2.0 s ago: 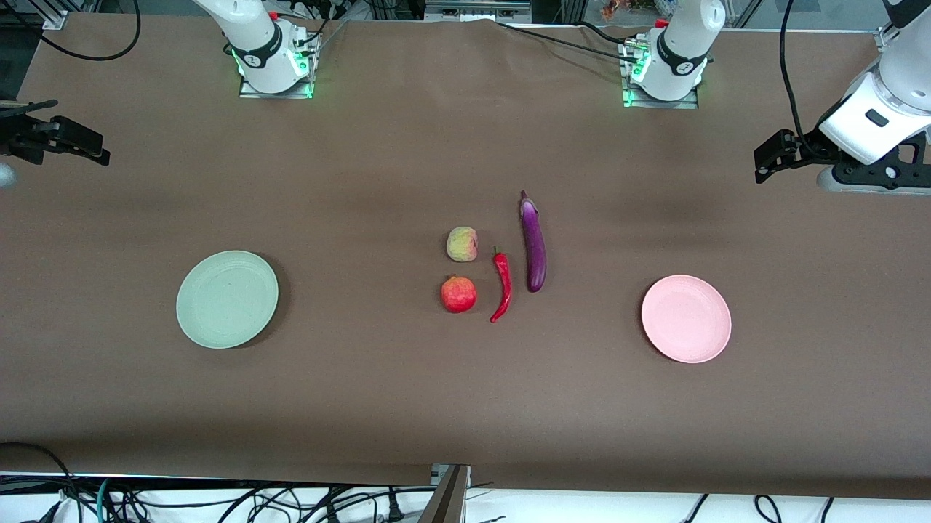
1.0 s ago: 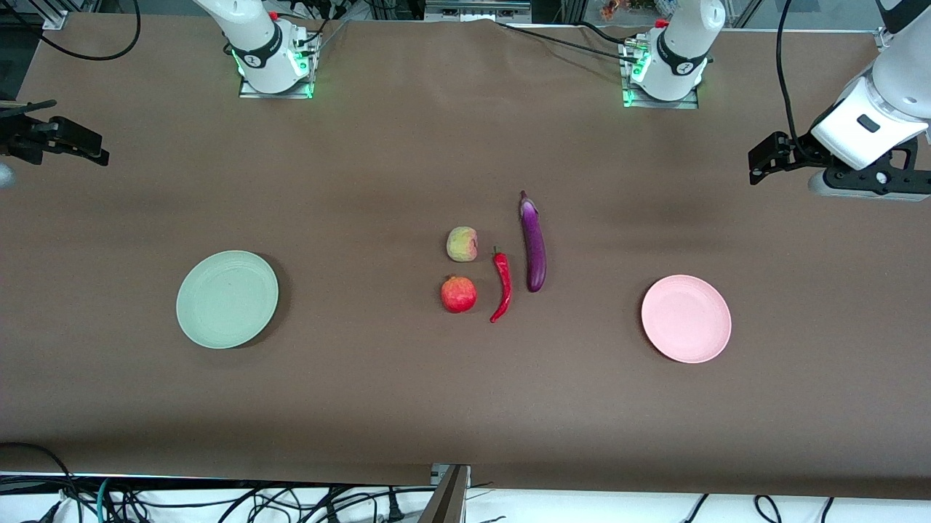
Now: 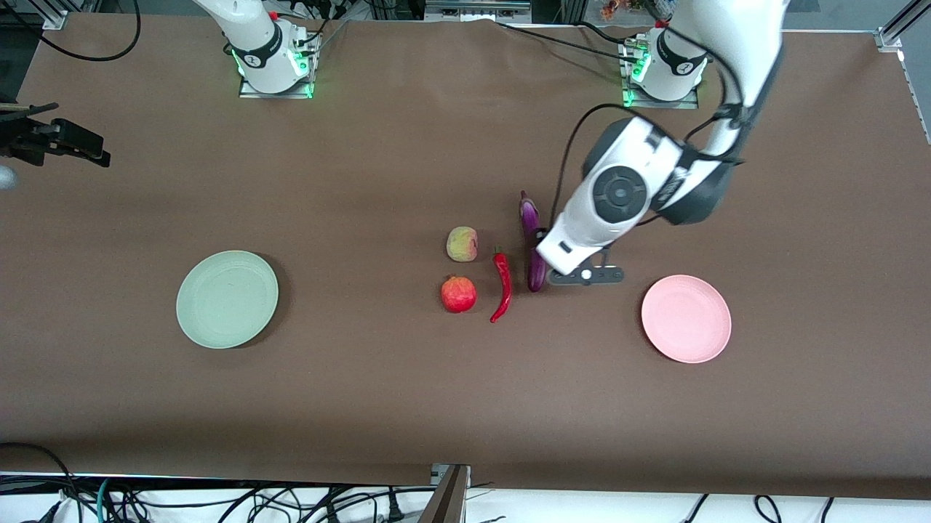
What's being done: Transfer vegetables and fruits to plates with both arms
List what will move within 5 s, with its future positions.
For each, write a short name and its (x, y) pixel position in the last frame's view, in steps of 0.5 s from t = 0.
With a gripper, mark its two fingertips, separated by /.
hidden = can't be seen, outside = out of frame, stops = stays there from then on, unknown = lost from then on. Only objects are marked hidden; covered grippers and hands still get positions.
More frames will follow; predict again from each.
yellow-pink peach: (463, 244) (463, 244) (463, 244) (463, 244) (463, 244) (463, 244) (463, 245) (463, 246) (456, 249) (399, 262) (303, 281)
red chili pepper: (503, 286) (503, 286) (503, 286) (503, 286) (501, 292) (571, 295) (609, 300) (645, 305) (676, 309) stops
robot's left gripper: (541, 246)/(584, 245) (502, 290)/(541, 287) (485, 279)/(521, 281) (490, 282)/(518, 285) (499, 291)/(506, 292) (562, 287)/(570, 287) (684, 300)/(692, 300) (675, 303)/(683, 304) (670, 303)/(700, 308) (636, 262)/(678, 267) (559, 238)/(599, 242)
robot's right gripper: (46, 160)/(106, 162) (87, 195)/(142, 195) (205, 251)/(252, 251) (299, 266)/(342, 269) (374, 255)/(414, 262) (397, 248)/(437, 254) (432, 245)/(470, 251) (441, 242)/(477, 249) (450, 243)/(478, 248) (416, 255)/(444, 260) (271, 282)/(301, 285)

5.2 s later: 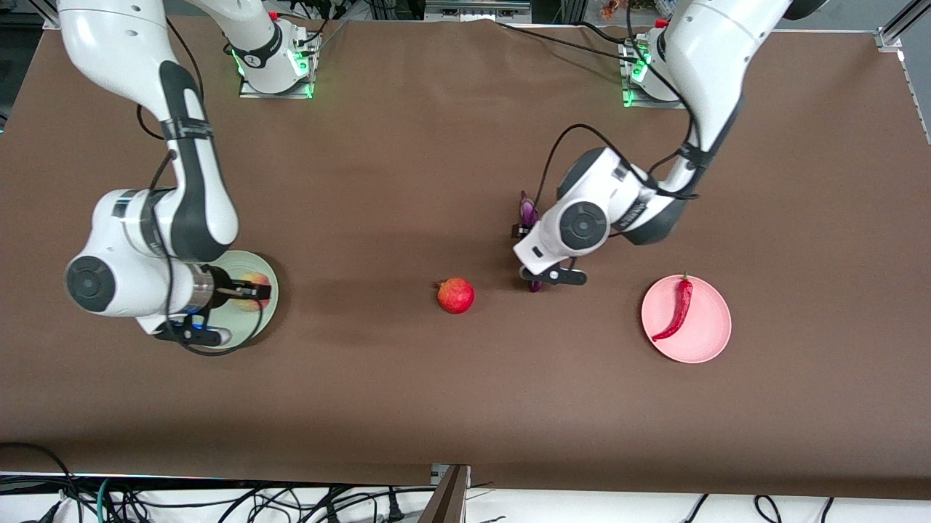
yellow-pink peach: (252, 291) (239, 295) (227, 299) (215, 304) (202, 310) (206, 310) (207, 309) (207, 309) (207, 309) (207, 309) hidden
red pomegranate: (458, 293) (458, 293) (458, 293) (458, 293) (458, 293) (458, 293) (458, 293) (457, 296) (457, 298) (447, 299) (372, 295)
purple eggplant: (534, 243) (534, 243) (534, 243) (534, 243) (534, 243) (534, 243) (534, 243) (610, 252) (692, 277) (708, 312) (709, 315)
robot's left gripper: (524, 235)/(562, 239) (517, 248)/(552, 253) (552, 248)/(562, 249) (659, 258)/(661, 258) (567, 253)/(591, 258) (517, 249)/(553, 254) (522, 247)/(538, 250) (570, 253)/(585, 254) (690, 287)/(705, 291) (694, 313)/(720, 324) (704, 300)/(750, 314)
robot's right gripper: (235, 287)/(264, 291) (200, 290)/(229, 294) (190, 297)/(218, 300) (201, 308)/(241, 308) (306, 301)/(349, 304) (390, 296)/(430, 303) (417, 295)/(454, 303) (432, 294)/(468, 302) (439, 296)/(474, 302) (434, 299)/(466, 305) (304, 299)/(340, 299)

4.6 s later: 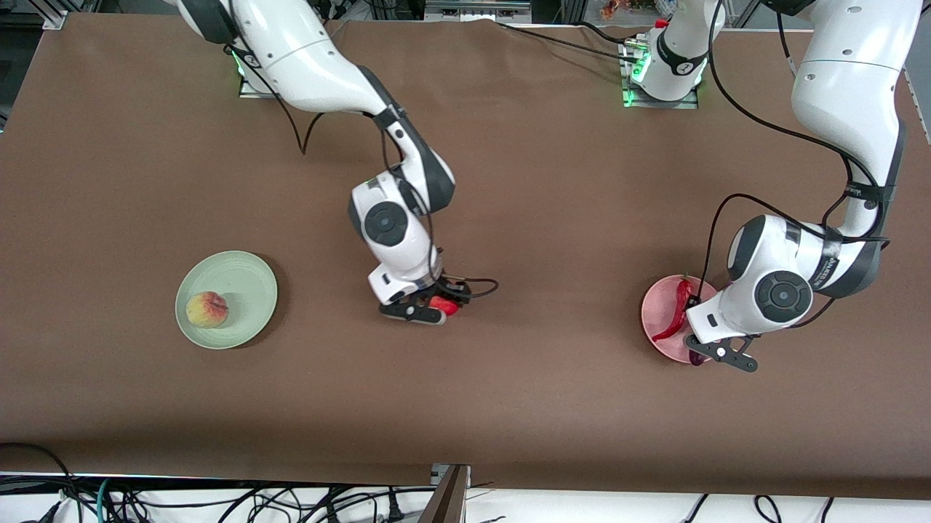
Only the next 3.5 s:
red pomegranate: (445, 299) (359, 295) (273, 290) (248, 286) (243, 283) stops
robot's left gripper: (694, 314)/(724, 326) (712, 290)/(759, 304) (778, 239)/(840, 246) (776, 173)/(838, 172) (768, 178)/(828, 177) stops
robot's right gripper: (426, 299)/(459, 304) (279, 298)/(315, 298) (231, 295)/(266, 294) (224, 295)/(257, 296) (197, 294)/(237, 294) (122, 231)/(171, 230) (97, 176)/(158, 169) (66, 148)/(129, 143)

